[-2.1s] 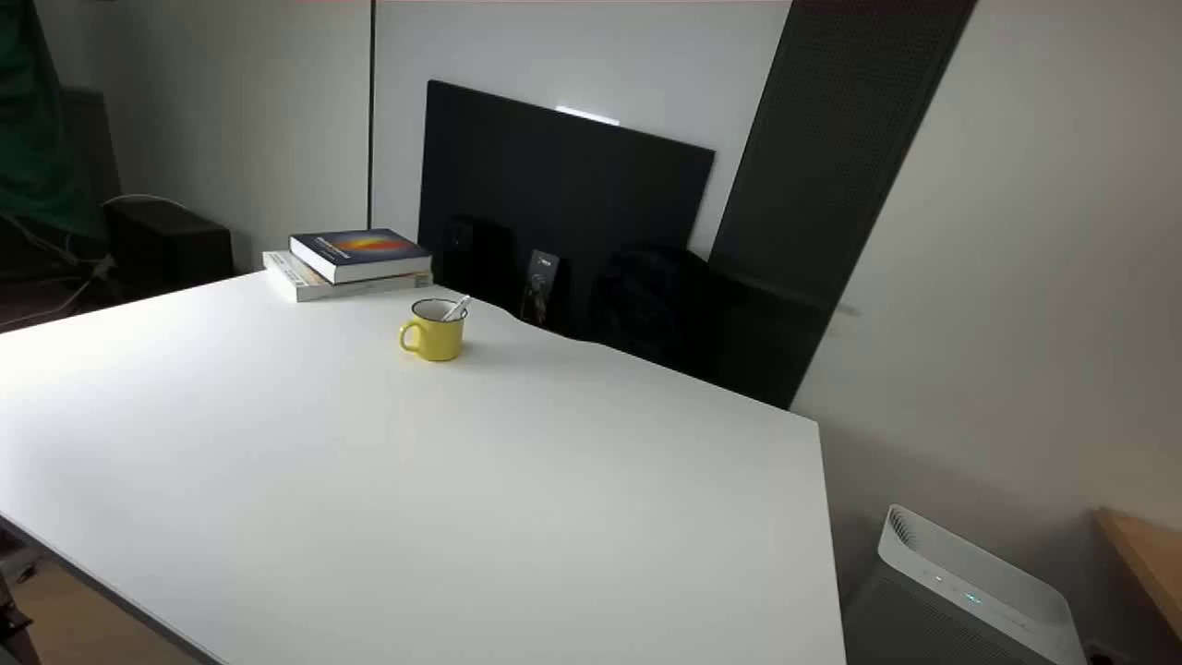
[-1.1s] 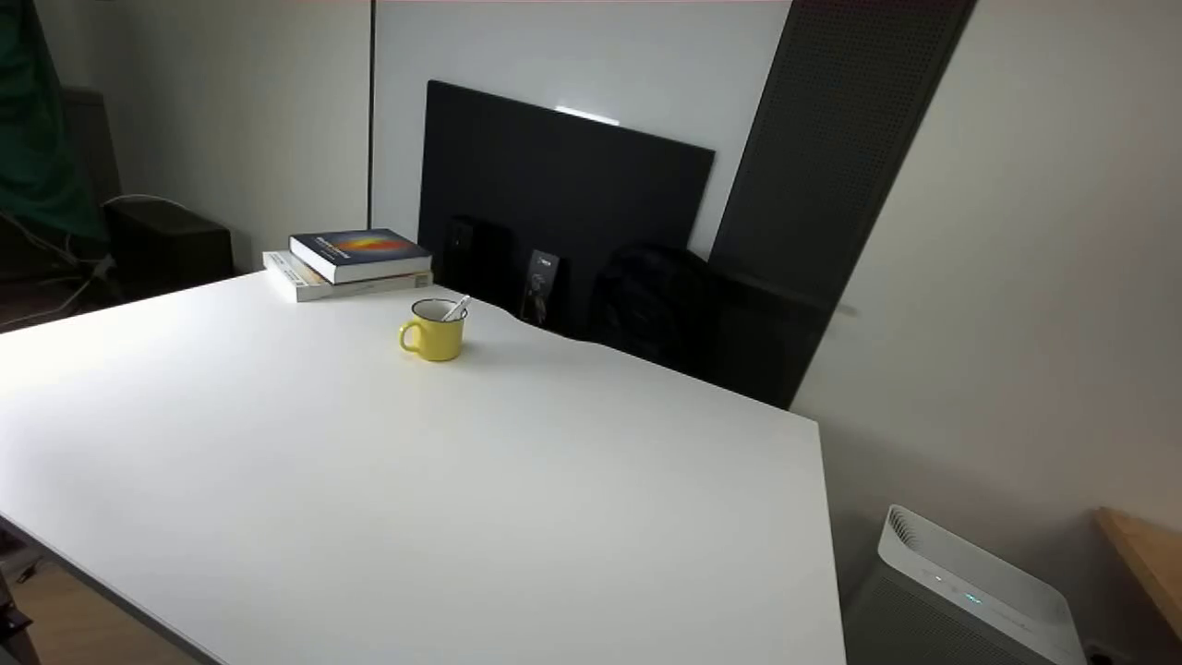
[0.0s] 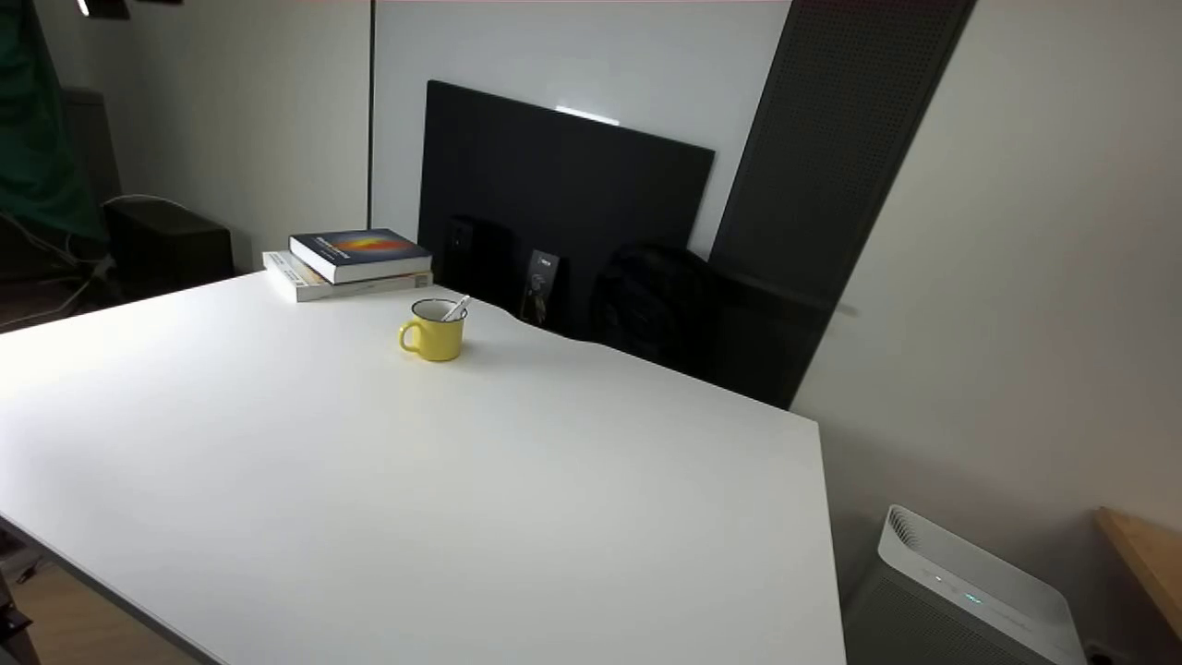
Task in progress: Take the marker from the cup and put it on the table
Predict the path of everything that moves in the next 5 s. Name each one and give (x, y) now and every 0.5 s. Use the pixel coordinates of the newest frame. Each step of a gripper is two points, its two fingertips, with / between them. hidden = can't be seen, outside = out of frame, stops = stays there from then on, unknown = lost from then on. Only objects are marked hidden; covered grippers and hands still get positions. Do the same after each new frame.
gripper: outside/(118, 13) (350, 122)/(287, 94) (380, 193)/(317, 140) (382, 189)/(318, 137) (421, 236)/(360, 184) (477, 294)/(428, 250) (493, 302)/(447, 263) (494, 307)/(451, 269) (500, 317)/(458, 280) (503, 322)/(461, 287) (502, 347)/(458, 314)

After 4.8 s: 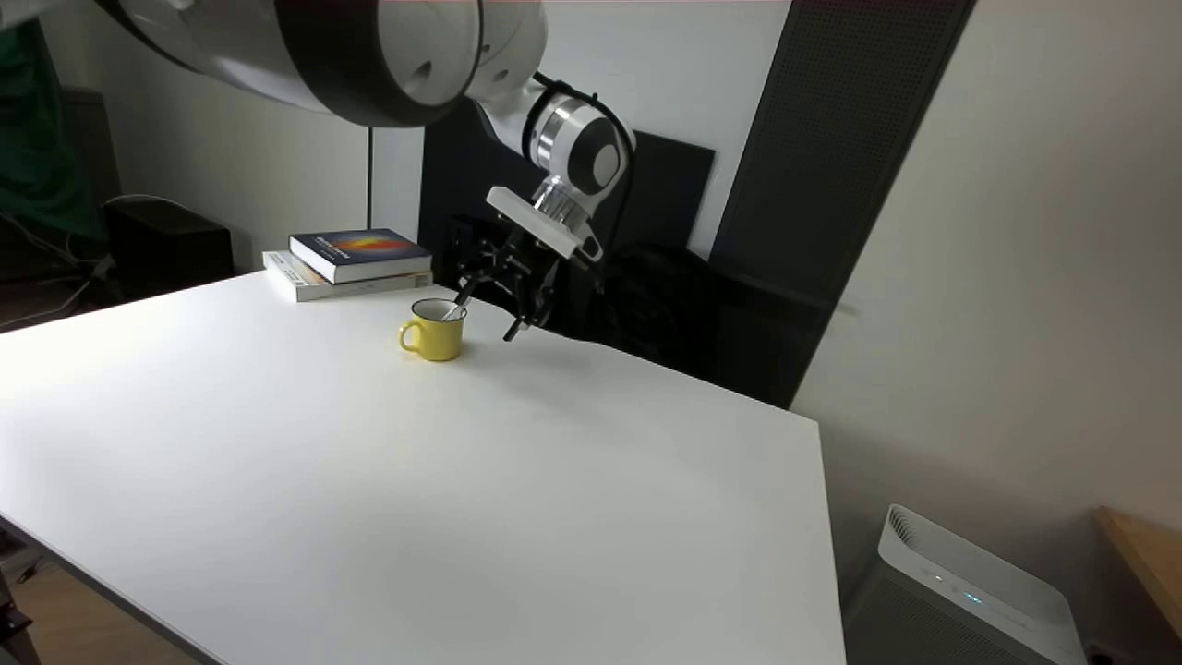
gripper: (505, 340)/(461, 306) (501, 347)/(458, 315) (479, 331)/(437, 303) (474, 310)/(427, 293) (499, 304)/(453, 296) (514, 306)/(469, 297) (505, 312)/(459, 302) (498, 317)/(453, 306) (495, 316)/(449, 305) (496, 308)/(451, 298) (484, 309)/(460, 303)

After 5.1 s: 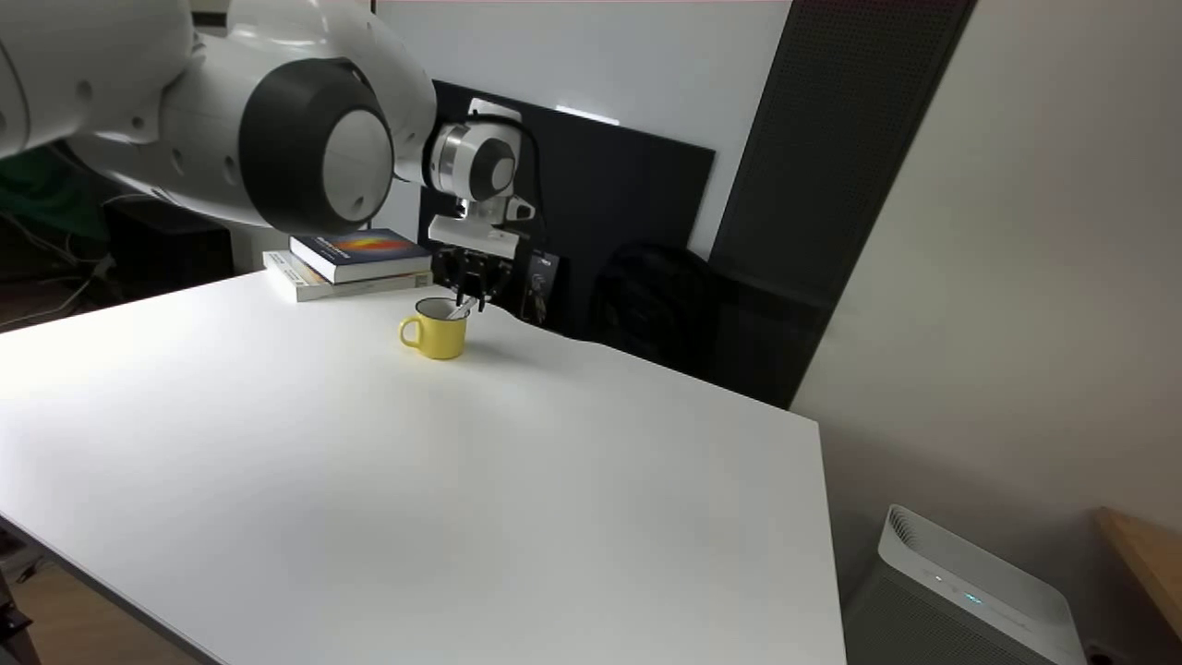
white marker with blue cap: (451, 321) (451, 321) (447, 312) (443, 291) (458, 268) (474, 271) (473, 314) (459, 354) (438, 393) (416, 429) (397, 417)
gripper: (482, 308)/(461, 303) (473, 300)/(462, 297) (462, 293)/(453, 290) (461, 268)/(452, 265) (475, 244)/(465, 242) (494, 245)/(485, 243) (498, 292)/(489, 289) (489, 335)/(480, 331) (470, 383)/(461, 378) (457, 413)/(444, 406) (465, 403)/(430, 384)

